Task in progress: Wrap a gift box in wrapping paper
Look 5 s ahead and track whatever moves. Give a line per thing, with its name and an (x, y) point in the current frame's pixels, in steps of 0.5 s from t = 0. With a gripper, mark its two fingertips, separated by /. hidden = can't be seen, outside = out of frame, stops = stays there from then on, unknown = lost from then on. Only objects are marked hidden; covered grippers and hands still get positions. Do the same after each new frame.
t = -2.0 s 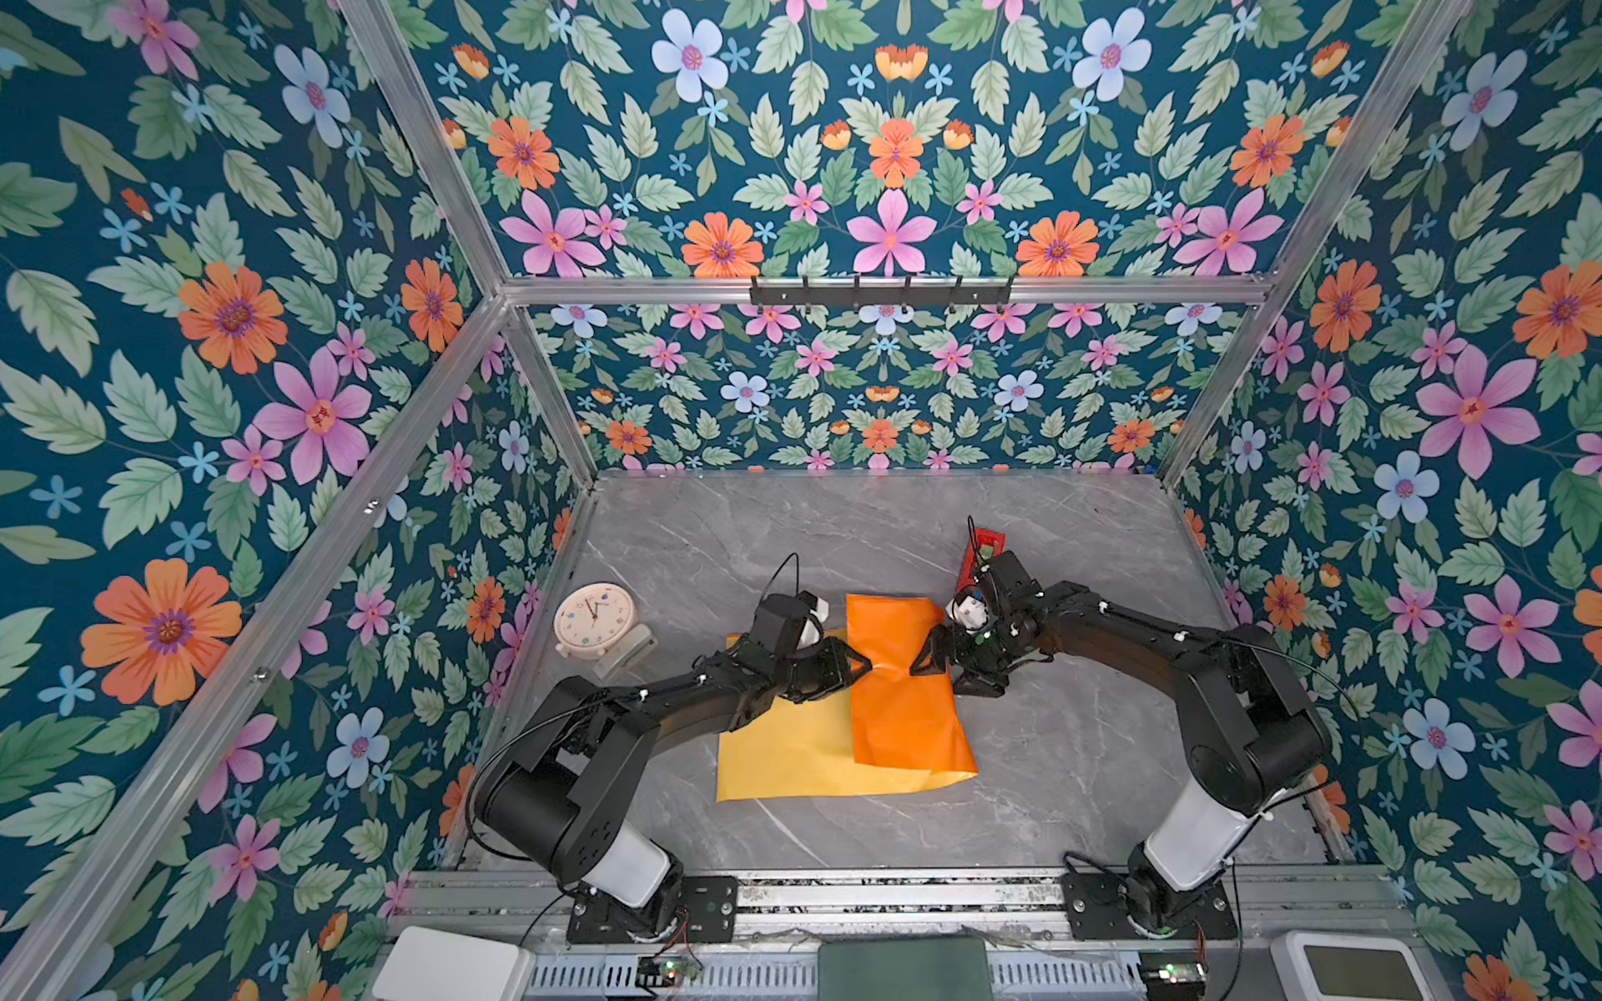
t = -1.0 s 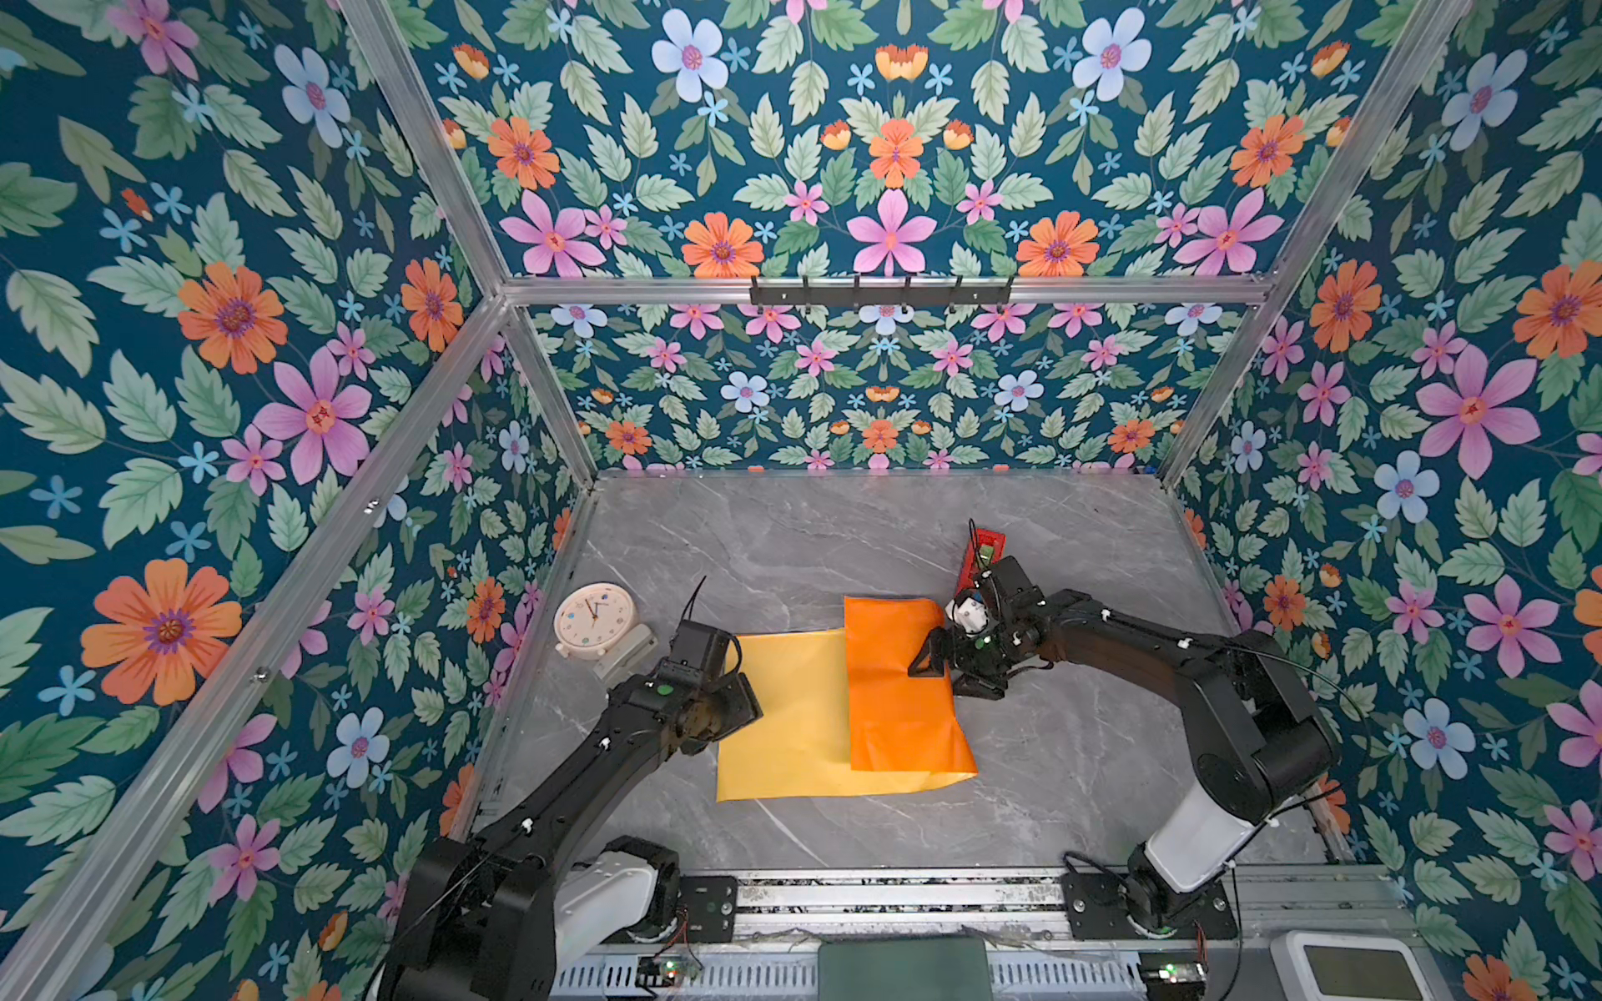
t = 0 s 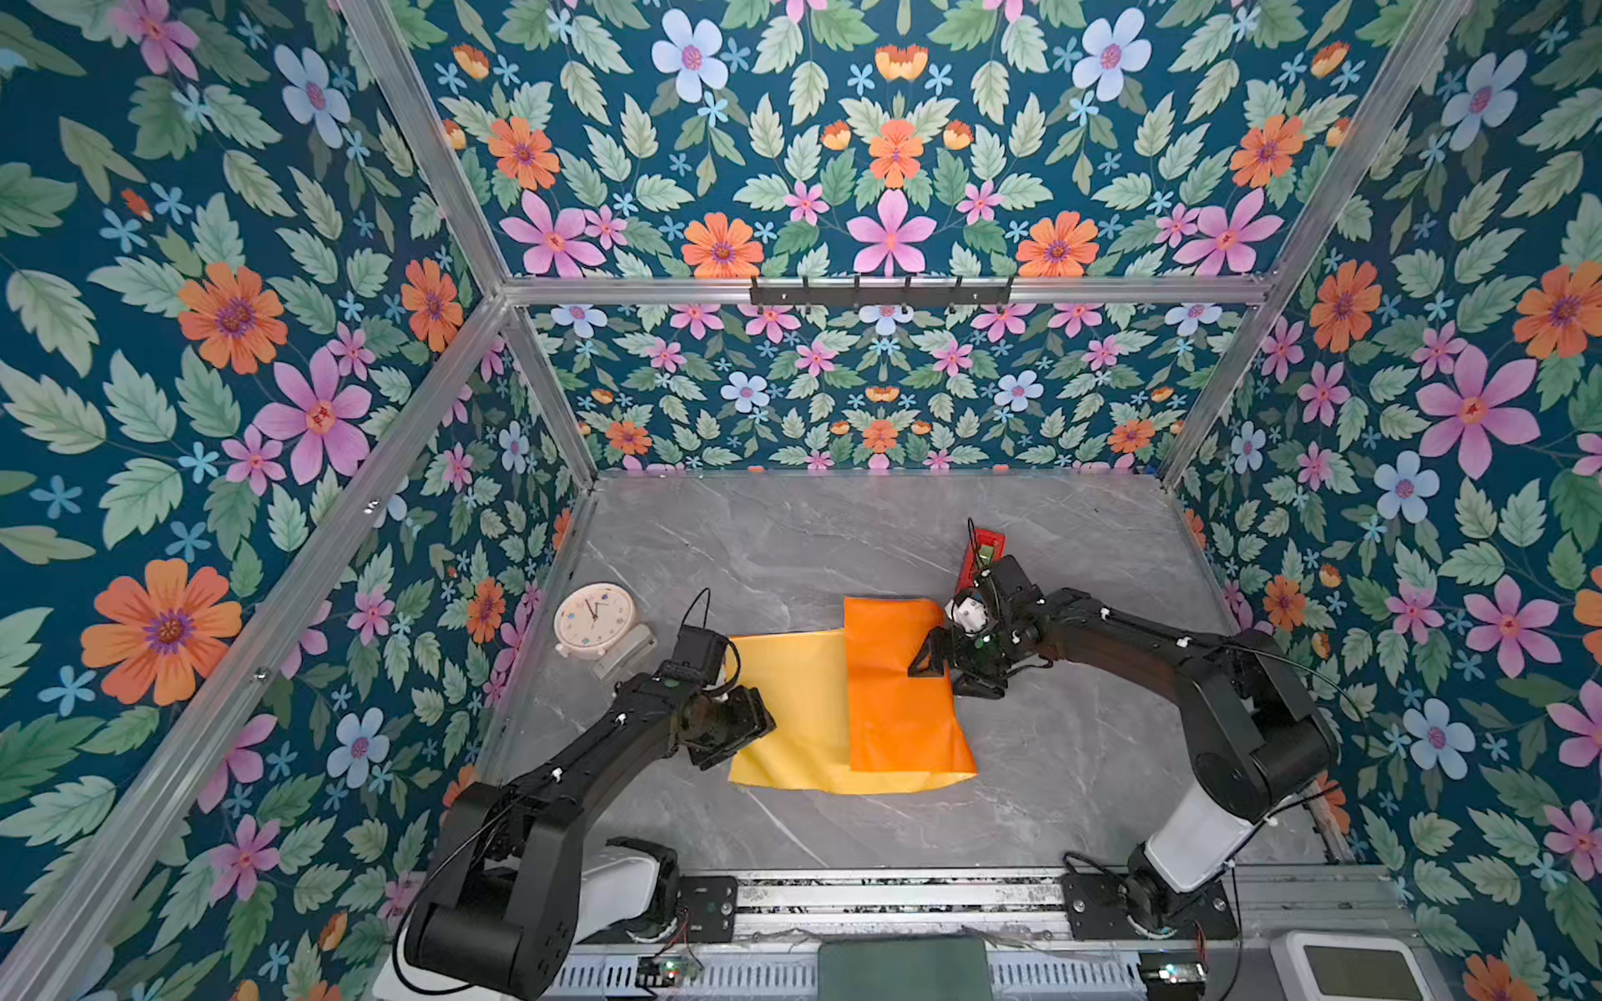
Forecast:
orange wrapping paper: (851, 703) (851, 702) (851, 701) (862, 701) (888, 701) (872, 699) (856, 703) (854, 703) (851, 703) (870, 702) (890, 701)
robot's left gripper: (737, 749)/(775, 726) (740, 700)/(775, 683) (736, 703)/(761, 685) (751, 672)/(753, 671) (820, 646)/(820, 646) (771, 660)/(779, 659) (755, 699)/(774, 693) (763, 688)/(771, 686) (756, 704)/(766, 702) (804, 670)/(805, 670) (858, 659)/(859, 659)

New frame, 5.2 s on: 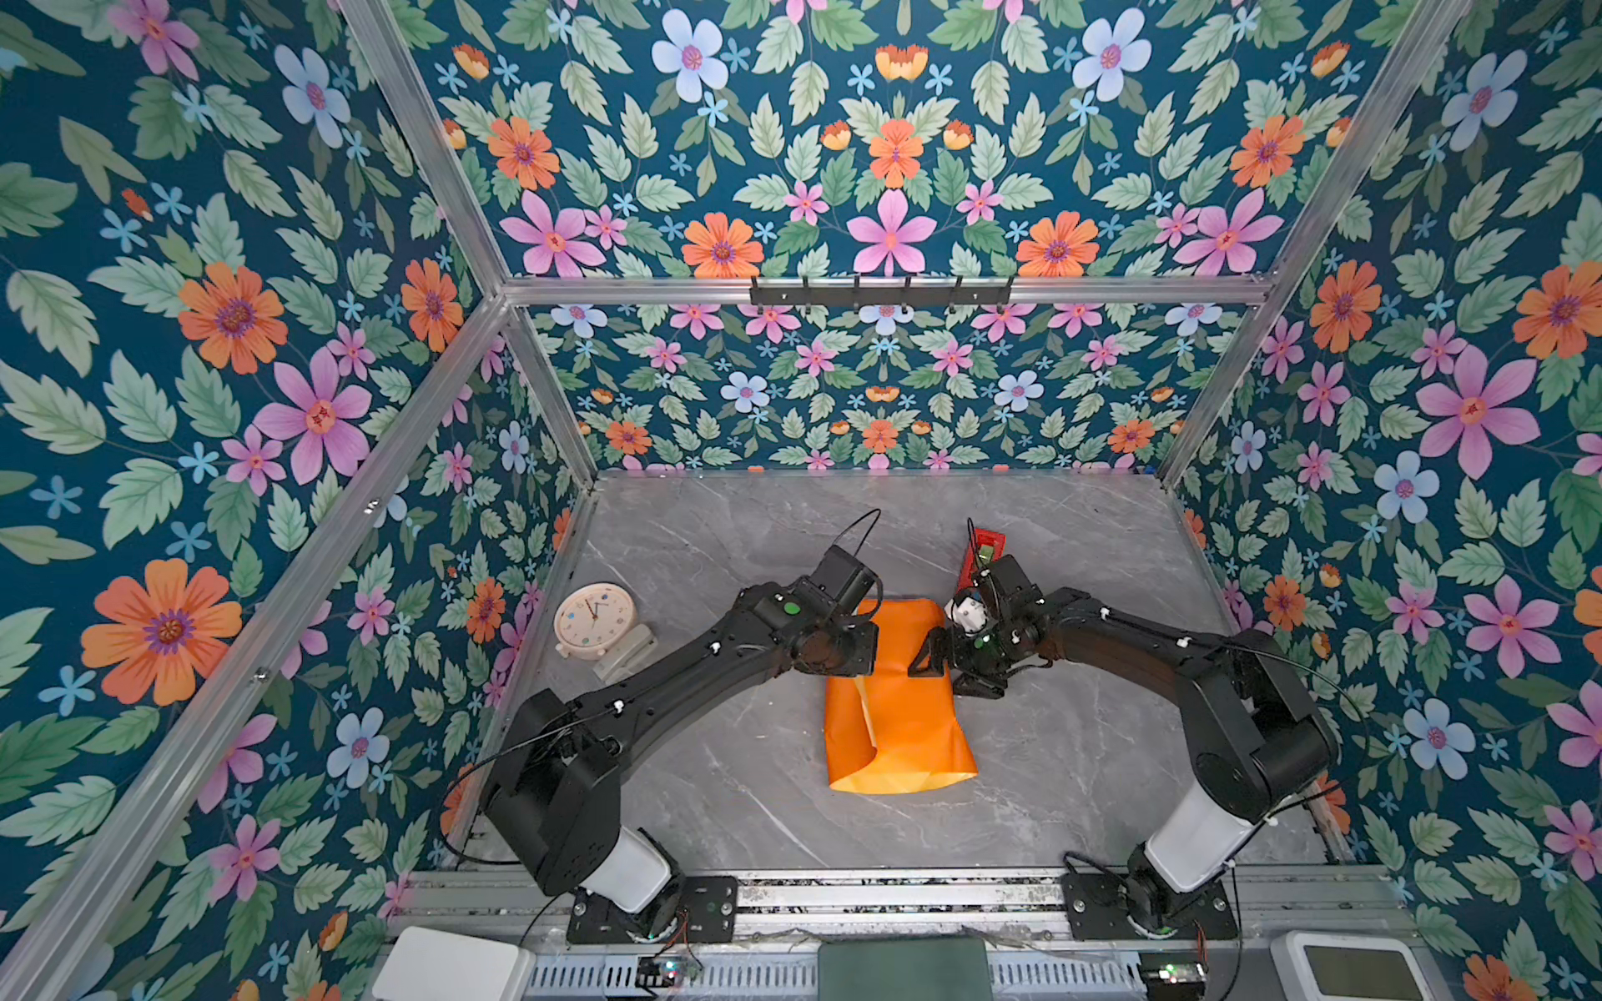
robot's left gripper: (862, 660)/(863, 660) (887, 672)/(888, 673) (899, 673)/(900, 673) (897, 676)/(898, 676) (896, 675)/(896, 675) (896, 674)/(896, 675) (896, 674)/(896, 674) (900, 660)/(901, 660) (916, 655)/(917, 655) (920, 662)/(921, 662) (921, 668)/(922, 668)

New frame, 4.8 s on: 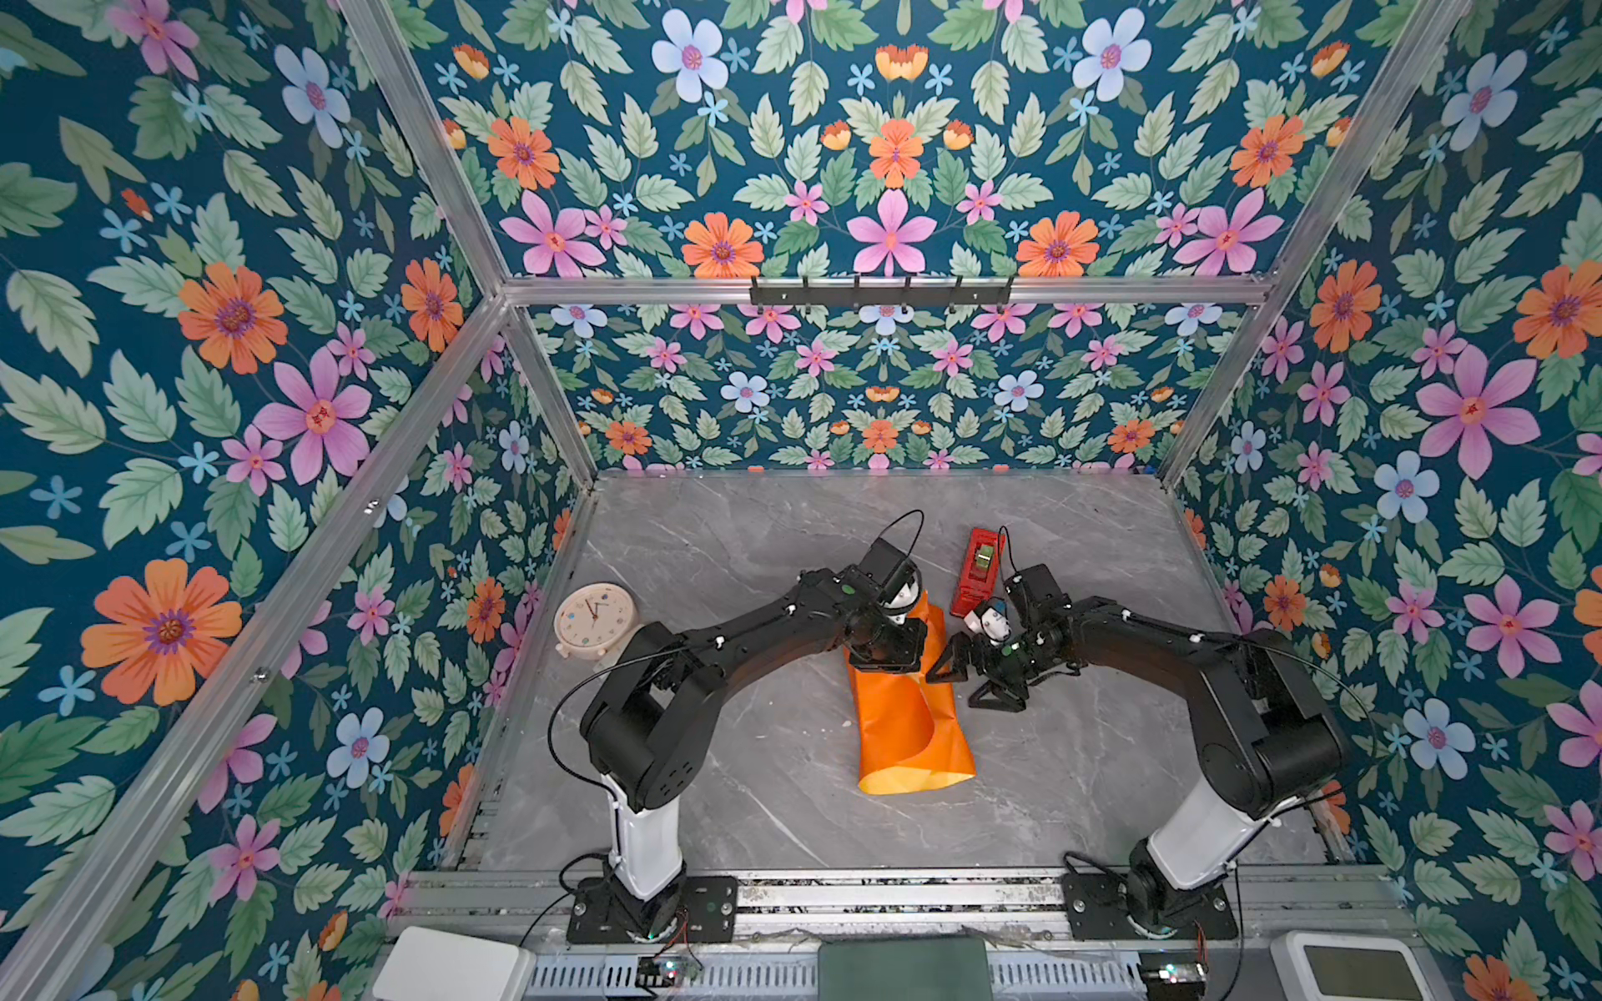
robot's left gripper: (921, 667)/(922, 667) (922, 670)/(923, 670) (924, 671)/(925, 671) (917, 660)/(918, 660) (922, 665)/(923, 665) (924, 666)/(931, 665) (924, 667)/(943, 666) (923, 666)/(949, 664) (924, 665)/(952, 663) (916, 639)/(950, 637) (847, 665)/(887, 658)
robot's right gripper: (931, 683)/(971, 706) (932, 682)/(971, 706) (932, 683)/(971, 707) (931, 683)/(971, 706) (932, 683)/(972, 706) (932, 683)/(972, 706) (941, 677)/(984, 699) (957, 667)/(1003, 689) (947, 680)/(991, 707) (941, 693)/(979, 718) (939, 693)/(976, 717)

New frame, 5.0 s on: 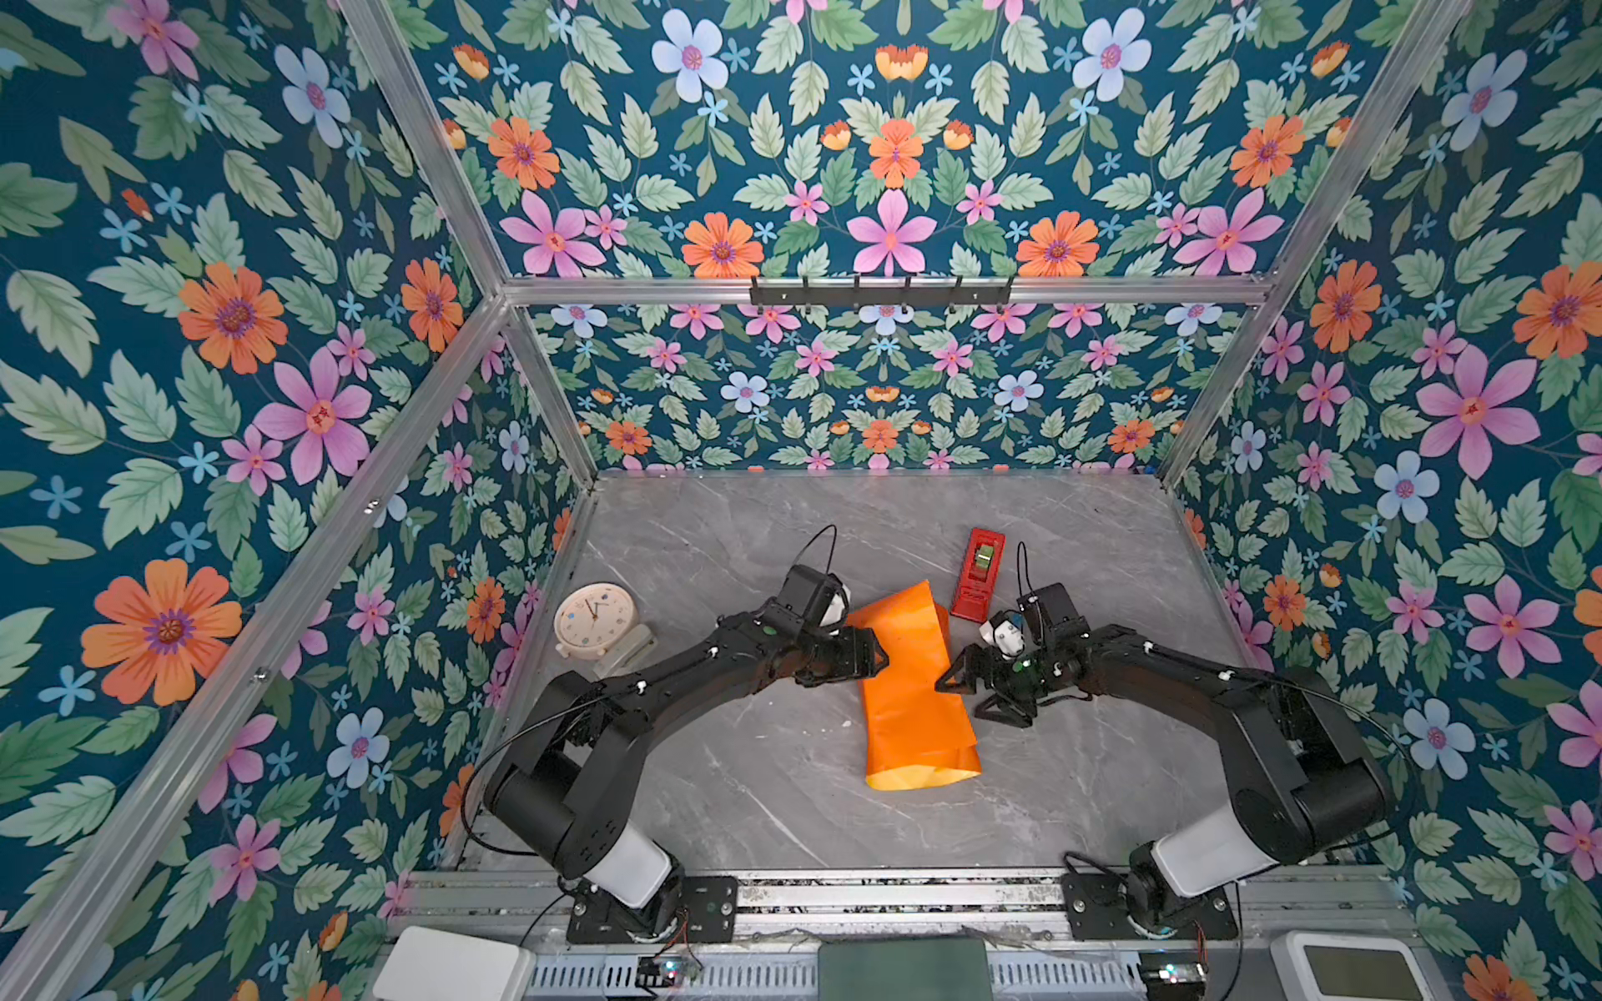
robot's right gripper: (939, 693)/(976, 717) (943, 675)/(985, 699) (931, 641)/(970, 664) (934, 665)/(967, 685) (934, 669)/(965, 688) (935, 671)/(966, 690) (935, 657)/(972, 680) (934, 663)/(969, 684) (933, 669)/(965, 688) (944, 670)/(984, 688) (934, 670)/(973, 679)

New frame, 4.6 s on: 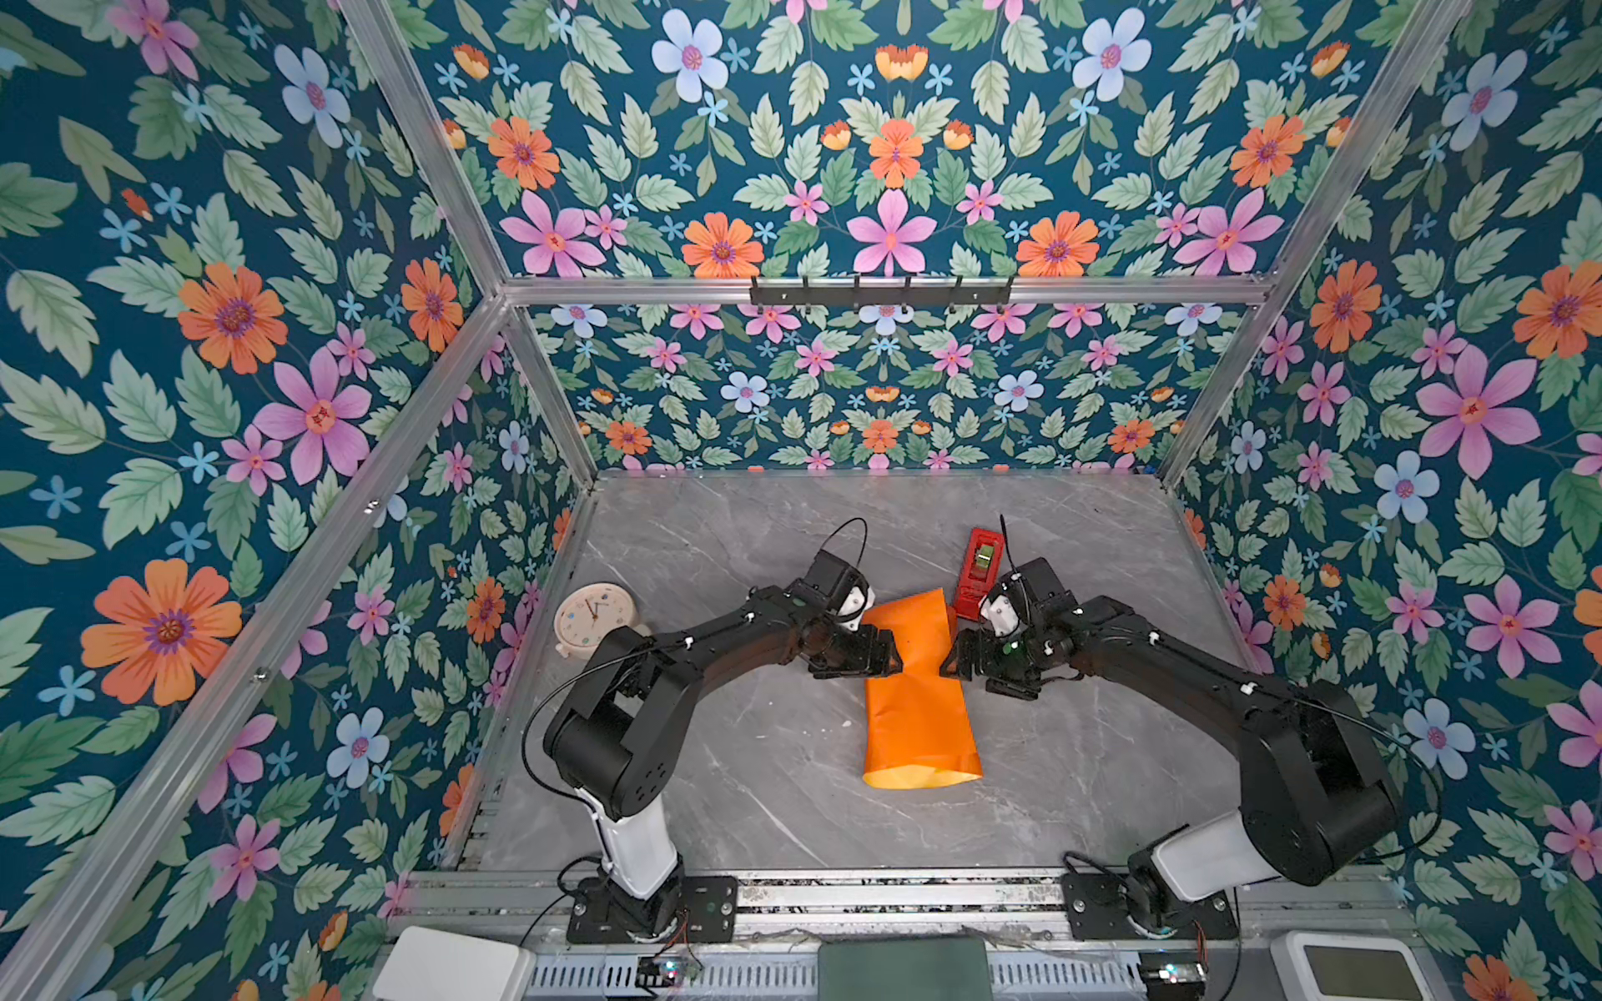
robot's right gripper: (942, 672)/(984, 687) (929, 672)/(966, 680) (911, 677)/(946, 684) (895, 670)/(929, 678) (924, 629)/(962, 641) (982, 557)/(1005, 577) (978, 567)/(995, 585) (972, 571)/(986, 587) stops

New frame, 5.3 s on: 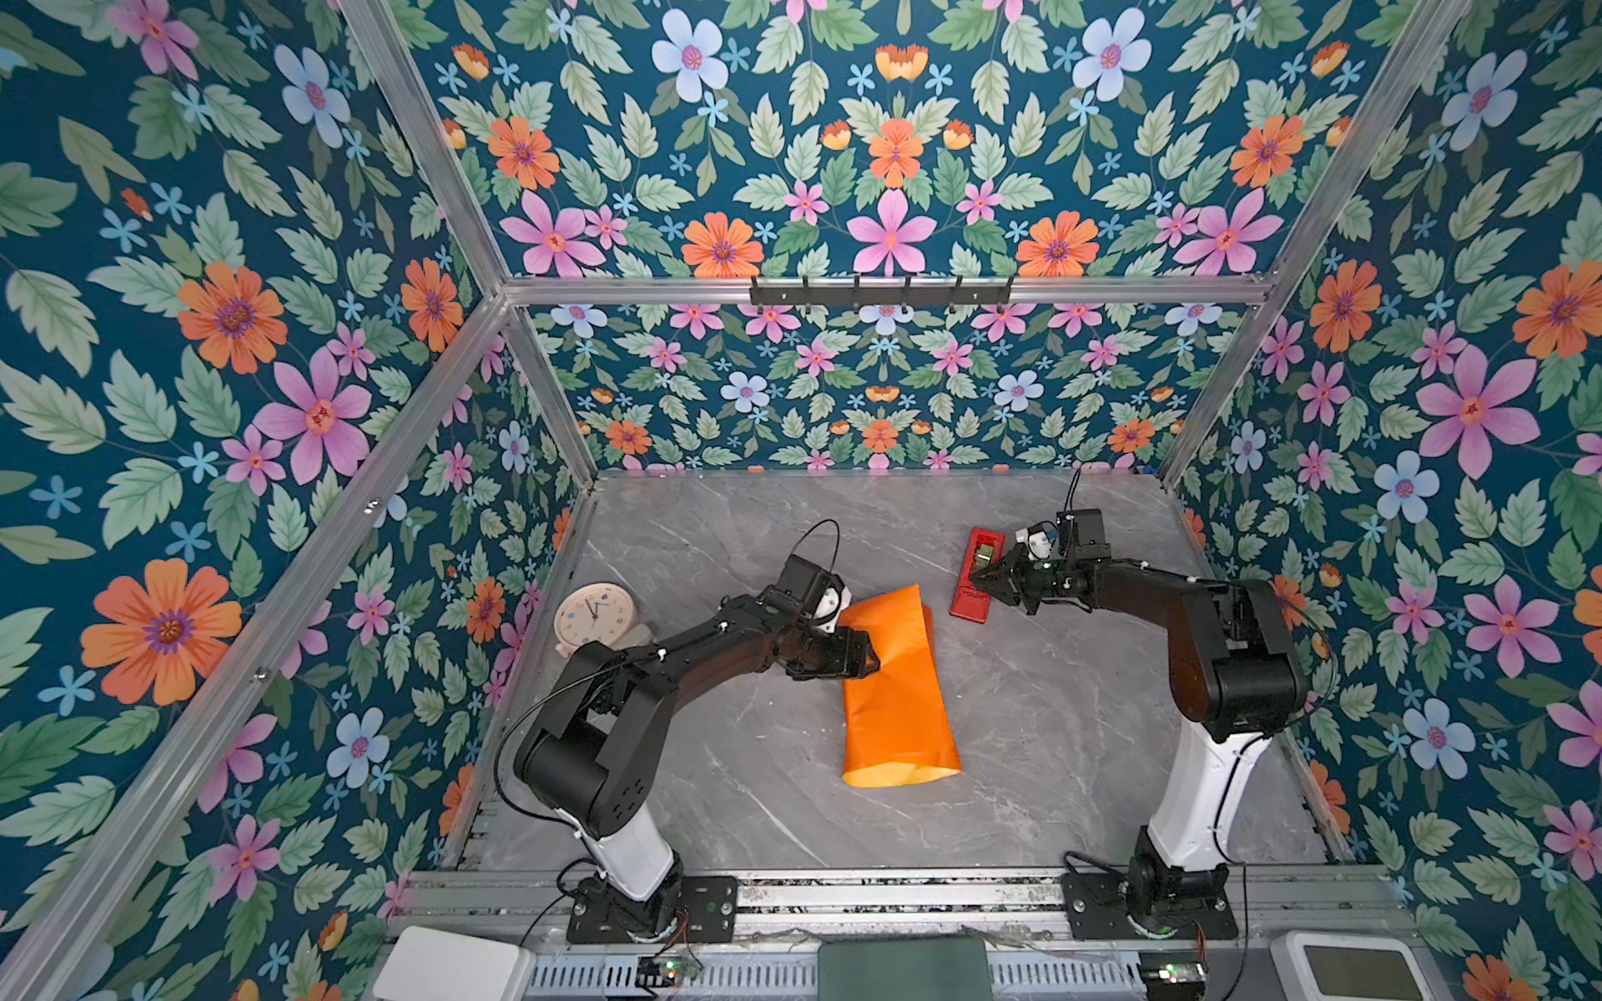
robot's right gripper: (973, 578)/(976, 583) (975, 581)/(975, 581) (974, 574)/(974, 574) (973, 574)/(973, 575) (960, 589)/(960, 590) (958, 601)/(959, 602) (959, 608)/(959, 609) (960, 611)/(960, 612) (970, 633)/(970, 634) (949, 639)/(950, 639) (909, 639)/(910, 639)

